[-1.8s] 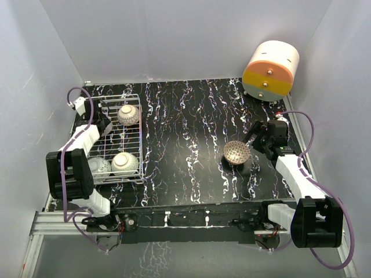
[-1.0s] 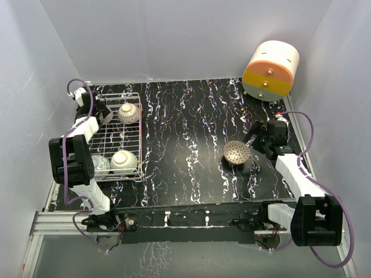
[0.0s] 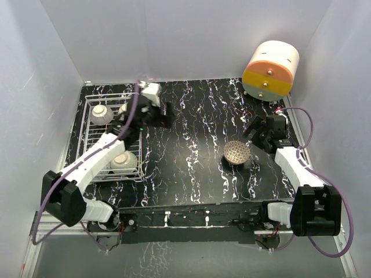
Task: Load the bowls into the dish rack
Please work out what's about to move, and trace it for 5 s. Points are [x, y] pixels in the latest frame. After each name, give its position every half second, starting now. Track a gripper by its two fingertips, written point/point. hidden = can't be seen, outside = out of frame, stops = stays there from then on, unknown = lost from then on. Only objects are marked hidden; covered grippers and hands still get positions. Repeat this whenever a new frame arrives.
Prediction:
brown patterned bowl: [237, 152] [237, 152] [237, 152] [237, 152] [237, 152] [236, 149] [235, 147] hidden [168, 119] [131, 114] [128, 124]
left gripper: [170, 104]/[169, 123] [207, 118]/[210, 144] [238, 132]/[245, 163] [241, 143]/[246, 166] [242, 149]/[245, 166] [241, 149]/[242, 162] [234, 147]/[234, 157] [213, 136]/[214, 145] [175, 116]/[174, 124] [135, 108]/[131, 115] [127, 114]/[122, 122]
right gripper: [244, 135]/[253, 142] [251, 130]/[260, 138] [257, 127]/[266, 135] [259, 128]/[267, 136] [259, 129]/[267, 137] [259, 129]/[268, 138] [260, 130]/[268, 139] [260, 131]/[268, 140] [259, 132]/[268, 141] [257, 134]/[266, 143] [257, 134]/[265, 143]

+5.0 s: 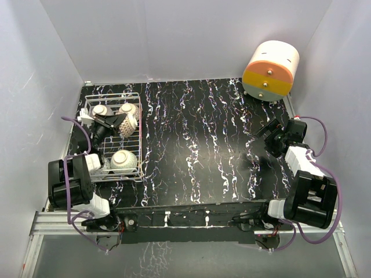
brown patterned bowl: [128, 125] [128, 128] [127, 130] [122, 129] [121, 128] [130, 127] [130, 126] [129, 126] [129, 127] [127, 129] [125, 131]
left gripper: [126, 115]/[122, 122] [126, 117]/[121, 125] [125, 119]/[120, 127] [120, 118]/[115, 127] [117, 118]/[113, 127] [128, 116]/[123, 125] [126, 118]/[122, 127] [124, 119]/[121, 130] [123, 121]/[120, 131] [122, 124]/[118, 133] [122, 128]/[117, 136]

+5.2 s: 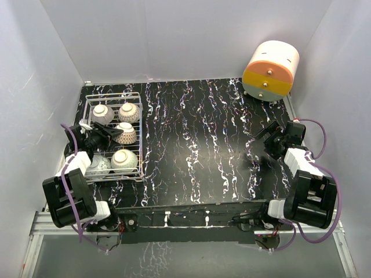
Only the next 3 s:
brown patterned bowl: [125, 134] [126, 136] [127, 141] stops
left gripper: [123, 131]/[117, 140] [116, 131]/[112, 145] [109, 129]/[106, 149] [108, 129]/[105, 149] [110, 111]/[100, 126] [122, 108]/[109, 89] [128, 110]/[116, 89]
right gripper: [256, 136]/[265, 145] [256, 136]/[265, 145] [256, 136]/[265, 145] [255, 136]/[264, 145] [243, 131]/[251, 140] [203, 130]/[214, 134] [191, 133]/[201, 134]

